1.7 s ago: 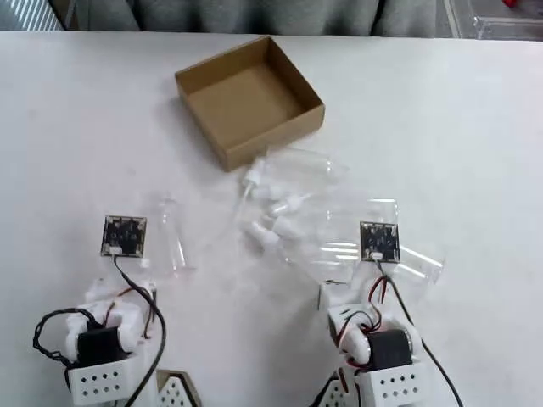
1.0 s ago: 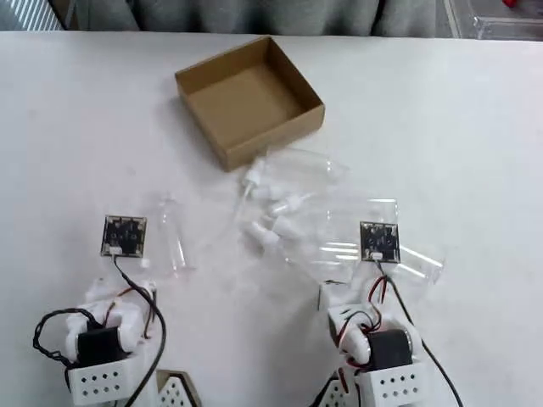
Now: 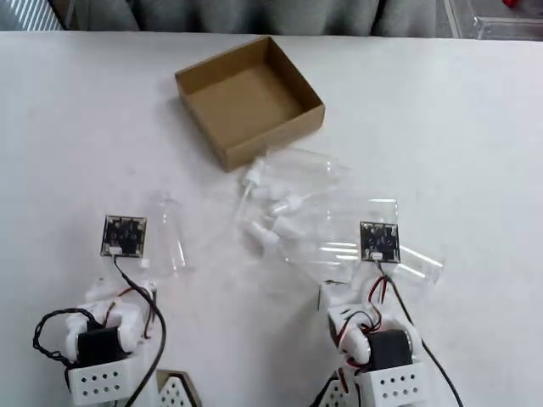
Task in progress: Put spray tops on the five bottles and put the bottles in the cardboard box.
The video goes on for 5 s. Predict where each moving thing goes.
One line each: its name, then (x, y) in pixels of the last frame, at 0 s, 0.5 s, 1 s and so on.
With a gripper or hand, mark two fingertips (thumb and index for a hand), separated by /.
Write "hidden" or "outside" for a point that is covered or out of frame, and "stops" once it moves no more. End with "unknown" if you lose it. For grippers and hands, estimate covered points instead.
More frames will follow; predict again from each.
clear plastic bottle: (171, 236) (171, 236) (171, 236) (171, 236) (171, 236) (167, 236) (165, 236) (161, 236) (156, 236) (127, 222) (110, 221)
left gripper: (127, 276)/(137, 276) (122, 253)/(134, 253) (117, 230)/(131, 230) (112, 208)/(127, 208) (129, 197)/(173, 201) (132, 200)/(181, 207) (130, 203)/(183, 212) (131, 206)/(183, 215) (135, 210)/(177, 218) (102, 199)/(146, 197) (82, 201)/(127, 193)
right gripper: (358, 273)/(368, 271) (364, 272)/(374, 272) (370, 272)/(381, 272) (377, 271)/(387, 272) (377, 271)/(387, 272) (377, 271)/(387, 272) (377, 271)/(387, 272) (377, 271)/(387, 272) (377, 271)/(387, 272) (392, 254)/(402, 255) (359, 231)/(371, 229)

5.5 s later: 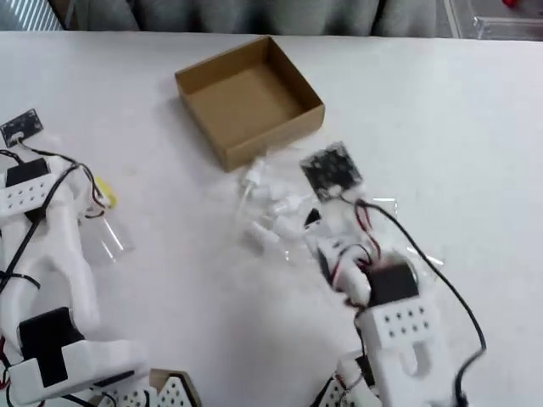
clear plastic bottle: (98, 224) (98, 224) (99, 226) (99, 226) (116, 222) (172, 174) (214, 188) (215, 196) (234, 212) stops
white spray top: (264, 236) hidden hidden hidden hidden hidden hidden (387, 101) (351, 86) (305, 95) (269, 100)
clear plastic bottle: (356, 215) (356, 215) (356, 215) (356, 213) hidden (358, 202) (358, 202) (358, 202) (358, 202) hidden hidden
clear plastic bottle: (321, 252) (321, 252) (321, 252) (321, 252) (322, 237) stops
clear plastic bottle: (404, 258) (404, 258) (404, 258) (404, 256) (409, 242) (409, 242) (409, 242) hidden hidden hidden hidden
left gripper: (68, 207)/(113, 195) (69, 207)/(114, 196) (71, 209)/(116, 198) (71, 209)/(116, 198) (86, 203)/(128, 198) (148, 154)/(204, 152) (202, 168)/(248, 172) (207, 175)/(252, 187) (228, 188)/(271, 214) stops
right gripper: (313, 209)/(327, 203) (268, 231)/(288, 214) (257, 239)/(278, 219) (260, 237)/(271, 226) (291, 194)/(303, 186) (394, 173)/(409, 170) (411, 165)/(430, 165) (384, 89)/(415, 84) (346, 76)/(389, 54) (296, 84)/(332, 63) (256, 88)/(287, 67)

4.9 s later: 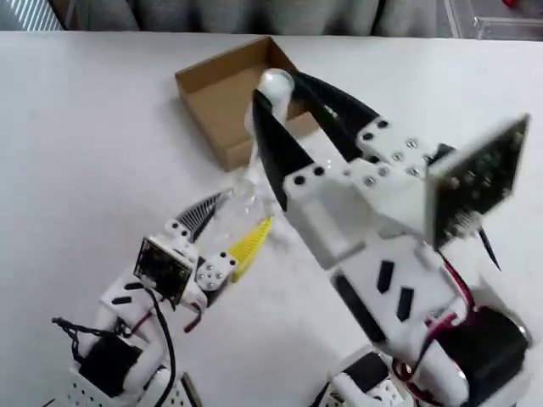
clear plastic bottle: (234, 214) (234, 214) (234, 214) (234, 214) (234, 214) (232, 216) (232, 215) (233, 215) (233, 215) (197, 202) (168, 174)
white spray top: (268, 102) (275, 91) (292, 84) (279, 91) (254, 117) (237, 165) (245, 176) (245, 178) (244, 180) (189, 151) (140, 114)
left gripper: (231, 189)/(272, 215) (231, 189)/(272, 216) (231, 189)/(272, 216) (230, 189)/(272, 216) (229, 190)/(270, 217) (227, 192)/(269, 220) (227, 190)/(269, 218) (228, 190)/(270, 217) (228, 191)/(271, 217) (181, 177)/(231, 187) (146, 158)/(188, 152)
right gripper: (256, 90)/(286, 70) (261, 80)/(294, 59) (278, 73)/(308, 51) (264, 80)/(294, 60) (238, 107)/(264, 88) (216, 159)/(238, 140) (224, 145)/(264, 113) (244, 131)/(269, 113) (264, 117)/(273, 114) (343, 111)/(356, 111) (325, 109)/(341, 105)

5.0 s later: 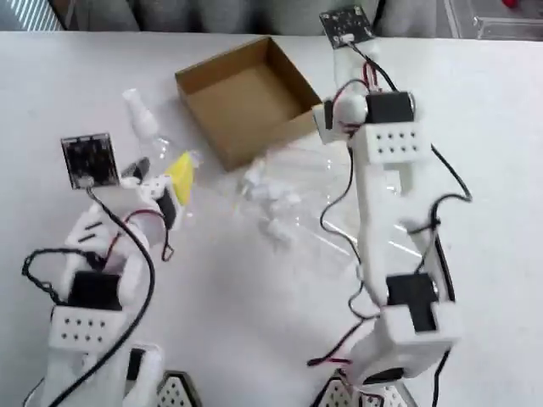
cardboard box: (250, 102) (250, 102) (250, 101) (255, 100) (256, 102) (257, 104) (259, 109) (260, 113) (265, 130) (267, 146) (264, 166)
clear plastic bottle: (168, 174) (149, 165) stops
white spray top: (140, 114) (110, 109) stops
clear plastic bottle: (307, 168) (307, 168) (307, 168) (307, 168) (307, 168) (307, 172) (306, 179) (305, 187) (305, 206) (305, 222) (307, 238)
clear plastic bottle: (358, 202) (358, 202) (358, 202) (358, 202) (358, 202) (358, 205) (358, 209) (358, 214) (361, 221) (365, 231) (372, 240)
clear plastic bottle: (323, 234) (323, 234) (323, 234) (323, 234) (323, 234) (323, 237) (323, 242) (323, 247) (323, 262) (322, 275) (321, 292)
clear plastic bottle: (409, 242) (409, 242) (409, 242) (409, 242) (409, 242) (408, 244) (407, 247) (406, 250) (405, 271) (404, 282) (404, 289)
white spray top: (252, 177) (252, 177) (252, 177) (252, 177) (252, 177) (252, 179) (251, 182) (251, 186) (250, 204) (246, 221) (243, 247)
white spray top: (270, 192) (270, 192) (270, 192) (270, 192) (270, 192) (269, 195) (268, 202) (266, 208) (266, 225) (267, 243) (271, 269)
white spray top: (286, 203) (286, 203) (286, 203) (286, 203) (286, 203) (288, 206) (293, 211) (297, 216) (299, 234) (301, 248) (309, 263)
white spray top: (280, 231) (280, 231) (280, 231) (280, 231) (280, 231) (276, 237) (270, 247) (264, 257) (261, 259) (254, 270) (241, 281)
left gripper: (146, 158)/(188, 152) (121, 153)/(163, 142) stops
right gripper: (325, 109)/(341, 105) (309, 96)/(331, 91) (309, 103)/(327, 98) (317, 101)/(334, 98) (315, 105)/(335, 102) (314, 112)/(332, 109) (315, 118)/(329, 115) (316, 125)/(327, 120) (320, 144)/(329, 139) (322, 160)/(331, 156) (322, 176)/(332, 171)
human hand: outside (370, 405)/(356, 388) outside (384, 405)/(373, 404) (367, 405)/(353, 394) outside outside outside outside outside outside

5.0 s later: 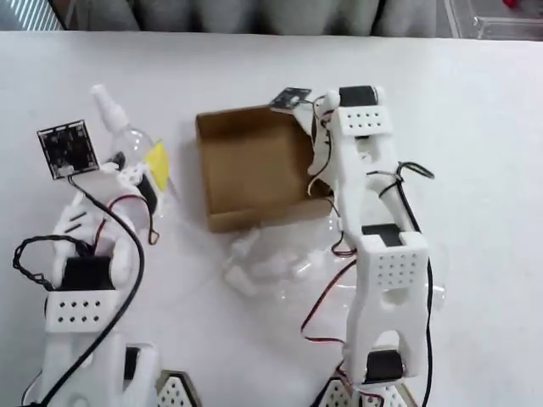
clear plastic bottle: (149, 165) (149, 165) (149, 165) (149, 165) (149, 165) (151, 162) (154, 157) (161, 155) (187, 170) (203, 183) (200, 183)
white spray top: (109, 109) (109, 109) (109, 109) (109, 109) (109, 109) (111, 105) (114, 98) (122, 94) (152, 106) (169, 128) (165, 146)
left gripper: (121, 152)/(162, 140) (121, 152)/(162, 140) (121, 152)/(162, 140) (121, 152)/(162, 140) (121, 152)/(162, 140) (123, 148)/(164, 137) (127, 139)/(167, 129) (136, 133)/(177, 125) (164, 143)/(207, 141) (178, 155)/(226, 157) (170, 159)/(225, 159)
right gripper: (322, 176)/(332, 171) (323, 176)/(336, 170) (324, 176)/(352, 170) (323, 177)/(347, 171) (321, 179)/(336, 174) (309, 188)/(322, 184) (276, 208)/(287, 204) (244, 226)/(253, 221) (214, 242)/(224, 230) (200, 248)/(210, 233) (211, 239)/(219, 230)

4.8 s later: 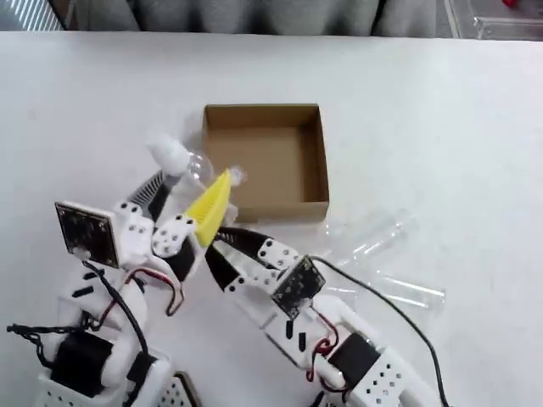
clear plastic bottle: (204, 192) (193, 163) (209, 118) (218, 120) (221, 119) (222, 121) (223, 126) (222, 128) (222, 130) (224, 132) (230, 138)
white spray top: (168, 153) (160, 130) (185, 65) (202, 68) (211, 69) (213, 72) (215, 78) (215, 81) (217, 81) (224, 80) (241, 86)
left gripper: (174, 167)/(229, 169) (165, 142)/(217, 138) (188, 93)/(231, 94) (199, 95)/(241, 96) (204, 92)/(245, 94) (206, 92)/(246, 93) (207, 98)/(247, 100) (205, 101)/(245, 104) (203, 101)/(249, 105) (203, 102)/(252, 106) (203, 102)/(257, 110)
right gripper: (206, 242)/(216, 231) (220, 234)/(225, 230) (224, 235)/(229, 231) stops

